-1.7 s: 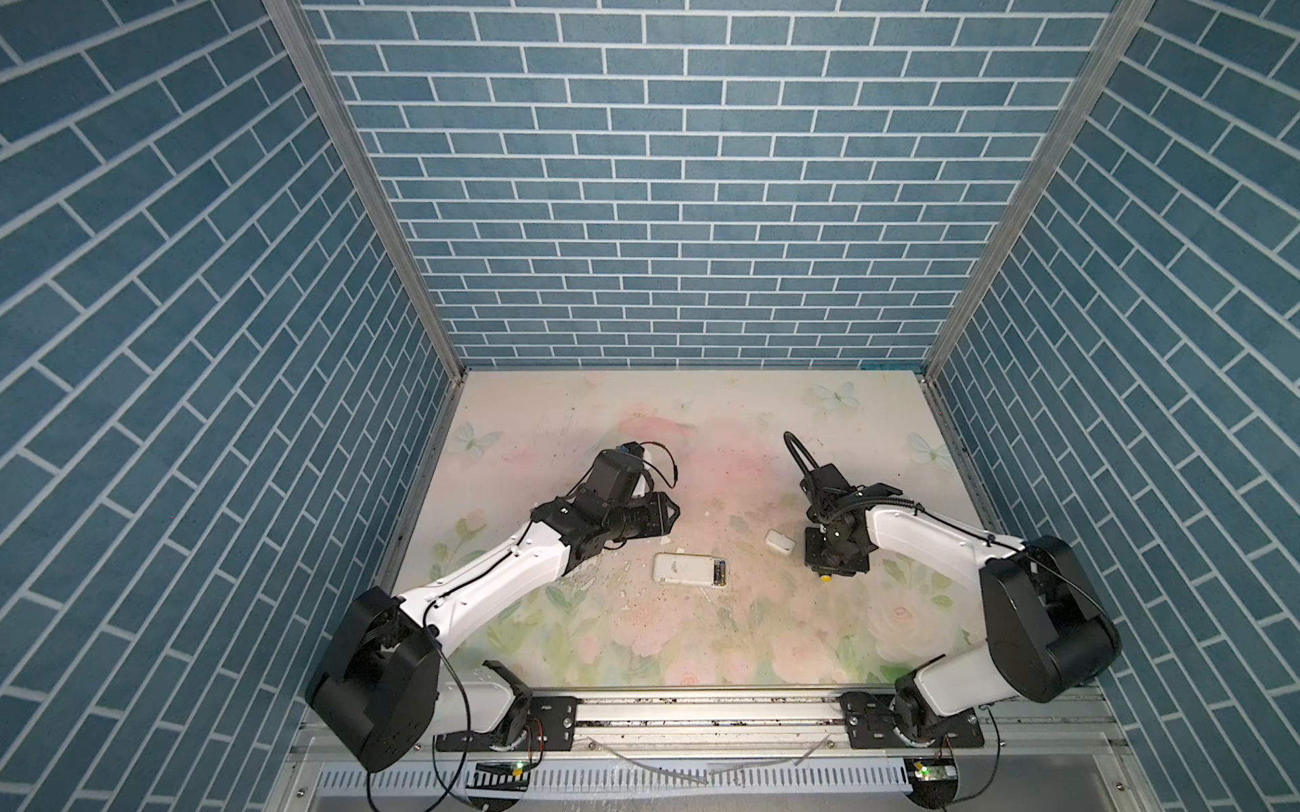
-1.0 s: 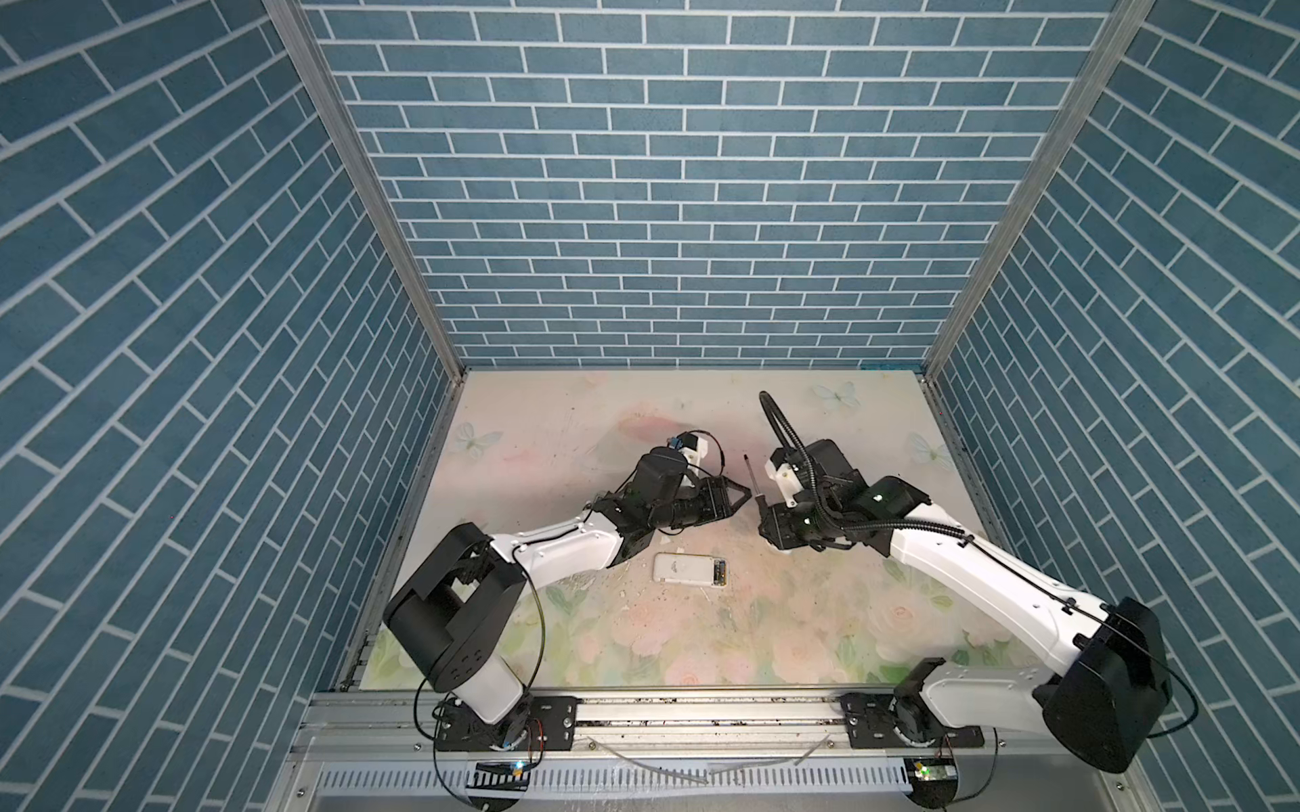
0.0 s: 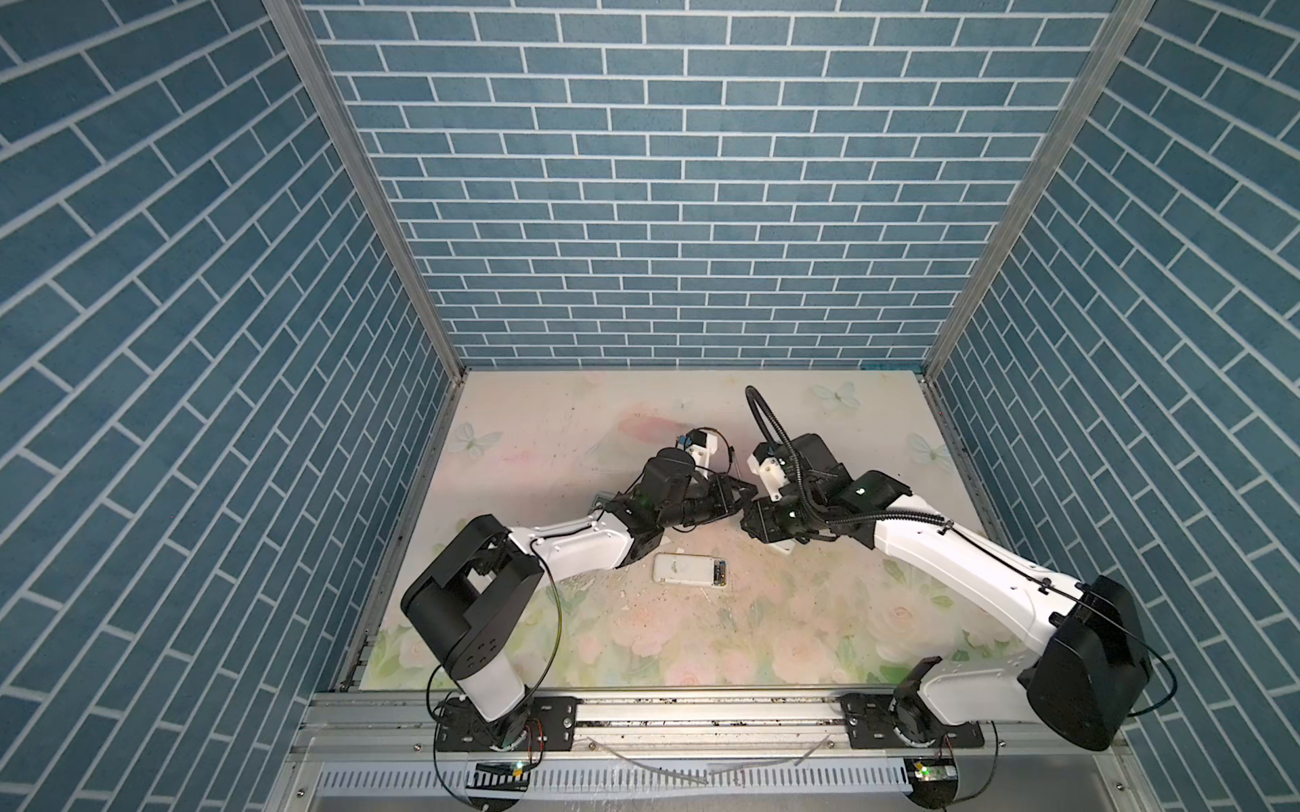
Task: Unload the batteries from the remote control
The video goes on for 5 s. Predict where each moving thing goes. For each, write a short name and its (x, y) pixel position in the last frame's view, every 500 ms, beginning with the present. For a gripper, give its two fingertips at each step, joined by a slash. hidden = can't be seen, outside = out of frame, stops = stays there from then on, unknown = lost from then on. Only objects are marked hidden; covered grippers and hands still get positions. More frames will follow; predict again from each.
black and yellow screwdriver: (739, 483) (733, 461) (742, 448) (745, 443) (749, 443) (751, 443) (750, 444) (753, 453) (769, 487) (785, 521) (791, 547)
robot's left gripper: (752, 491)/(756, 490) (739, 455)/(741, 452) (745, 439)/(746, 436) (752, 439)/(753, 435) (758, 437)/(759, 433) (761, 441)/(761, 437) (762, 442)/(762, 438) (756, 451)/(757, 443) (703, 470)/(706, 467) (670, 524)/(671, 524) (673, 539)/(673, 539)
robot's right gripper: (742, 525)/(753, 523) (746, 506)/(767, 503) (744, 482)/(763, 479) (746, 473)/(765, 470) (748, 465)/(764, 462) (745, 462)/(759, 459) (750, 458)/(758, 456) (750, 461)/(758, 459) (775, 472)/(783, 470) (786, 529)/(795, 528) (791, 558)/(800, 559)

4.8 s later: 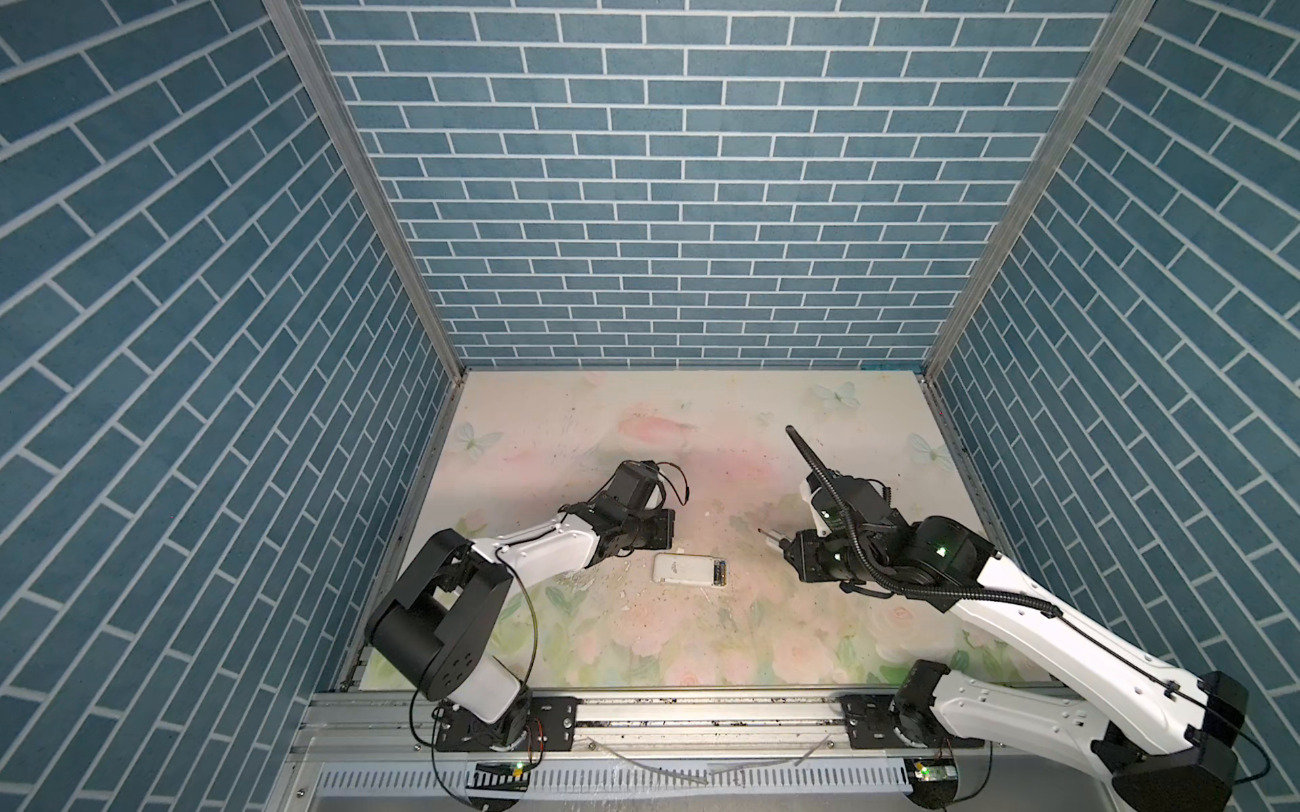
black and yellow screwdriver: (788, 542) (792, 551) (790, 553) (785, 554) (774, 543) (762, 535) (759, 539) (756, 546) stops
small dark battery: (721, 572) (722, 570) (720, 560) (711, 545) (711, 544) hidden hidden hidden hidden hidden hidden
robot's left gripper: (672, 530)/(672, 530) (670, 547)/(670, 547) (672, 566)/(672, 566) (654, 570)/(683, 573) (664, 577)/(697, 589) (677, 573)/(708, 590) (680, 572)/(709, 590) stops
robot's right gripper: (787, 553)/(796, 553) (790, 560)/(799, 560) (787, 562)/(797, 562) (778, 565)/(789, 566) (768, 551)/(777, 553) (754, 540)/(763, 542) (753, 548)/(762, 552) stops

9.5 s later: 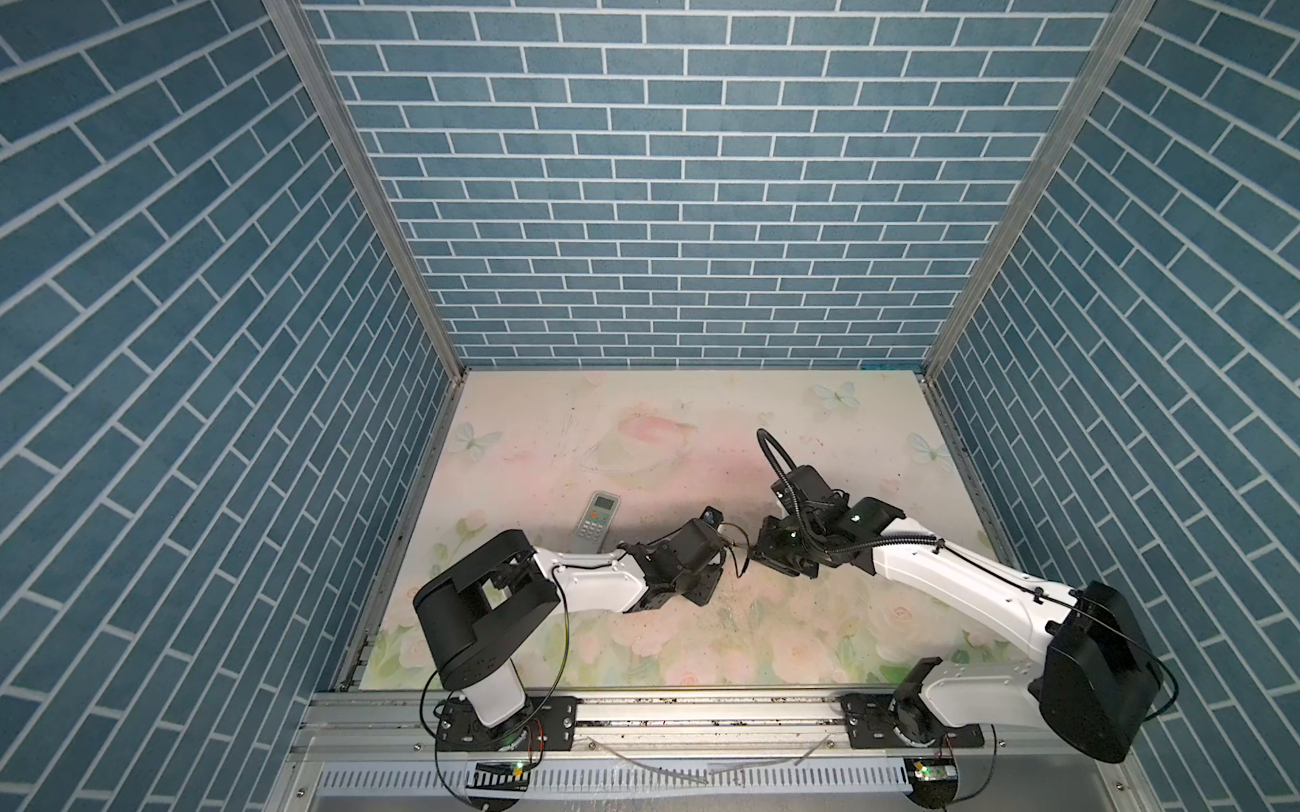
robot's right gripper: (752, 555)/(761, 559) (754, 556)/(762, 560) (755, 556)/(763, 559) (757, 556)/(765, 560) (754, 556)/(762, 560) (750, 553)/(757, 558) (748, 549)/(756, 552) (749, 541)/(757, 544) (777, 530)/(786, 532) (778, 549)/(787, 549) (774, 555)/(782, 554)

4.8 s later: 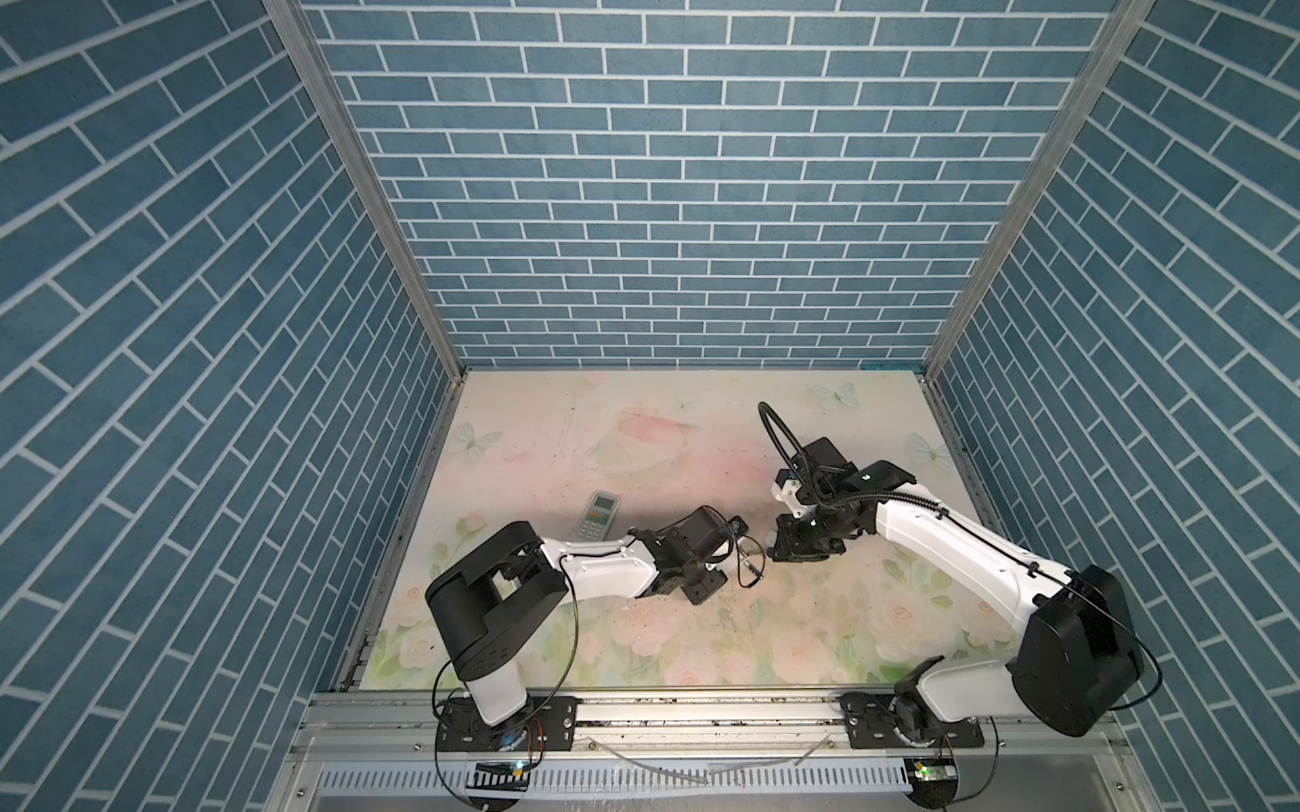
black and yellow screwdriver: (774, 550) (771, 547) (769, 544) (769, 542) (770, 543) (770, 545) (770, 546) (769, 546) (771, 541) (798, 503) (815, 481)
small dark battery: hidden hidden hidden hidden hidden hidden hidden hidden (768, 513) (777, 496) (783, 487)
robot's right gripper: (775, 557)/(783, 557) (769, 551)/(778, 550) (766, 547)/(774, 545) (769, 546)/(777, 544) (770, 546)/(777, 544) (770, 554)/(778, 551) (768, 556)/(775, 554) (764, 553)/(771, 552) (765, 552)/(772, 551) (798, 510)/(806, 510) (808, 482)/(816, 483)

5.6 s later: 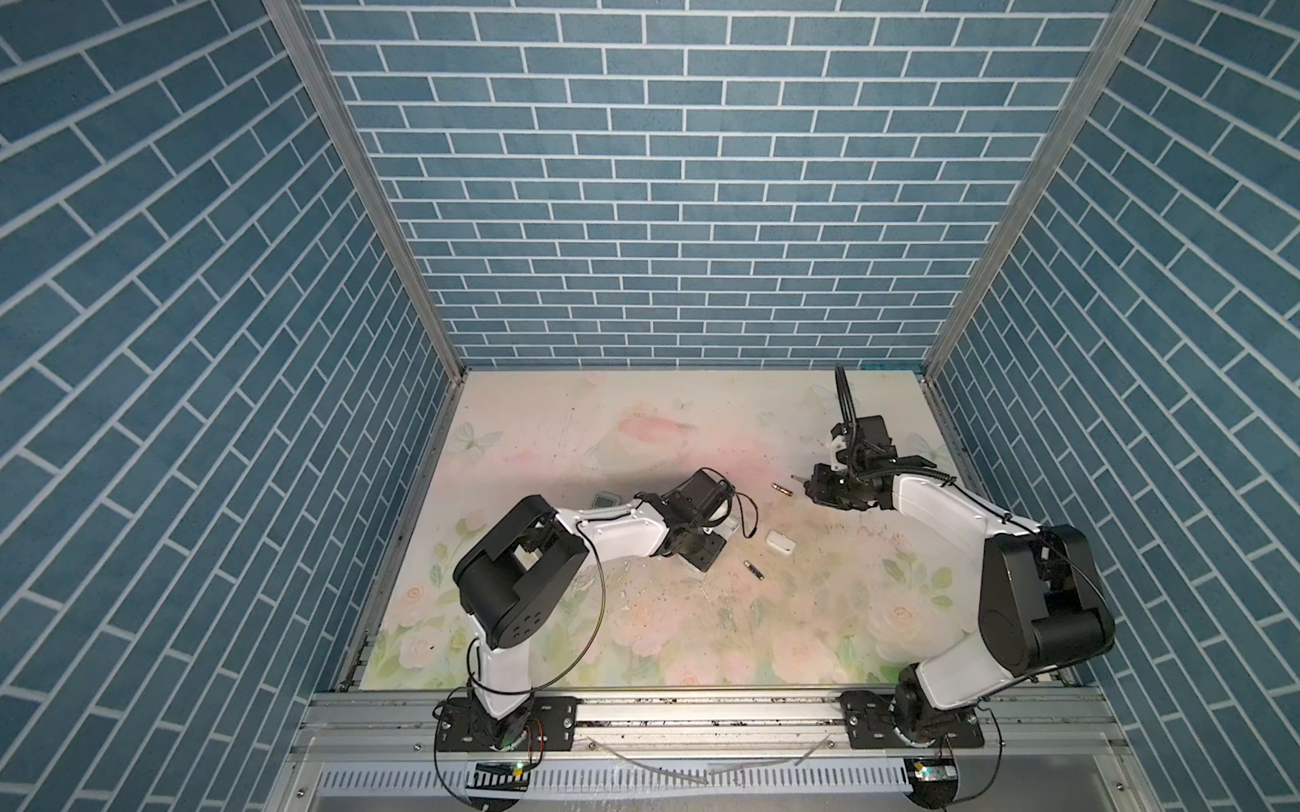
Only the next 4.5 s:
black and yellow screwdriver: (817, 487) (822, 495) (827, 501) (829, 503) stops
white remote control: (707, 540) (700, 511) (692, 488) (690, 478) stops
robot's left gripper: (693, 536)/(714, 552) (691, 494)/(713, 505) (677, 478)/(701, 486) (671, 464)/(701, 470) (653, 472)/(685, 478) (619, 482)/(652, 488) (588, 500)/(624, 509) (581, 516)/(616, 528) (587, 509)/(612, 516) (584, 505)/(611, 509)
robot's right gripper: (807, 492)/(814, 493) (813, 497)/(821, 500) (821, 505)/(829, 508) (824, 505)/(832, 507) (822, 505)/(829, 508) (821, 524)/(836, 530) (822, 528)/(847, 537) (828, 507)/(854, 517) (825, 505)/(850, 514) (819, 497)/(845, 505)

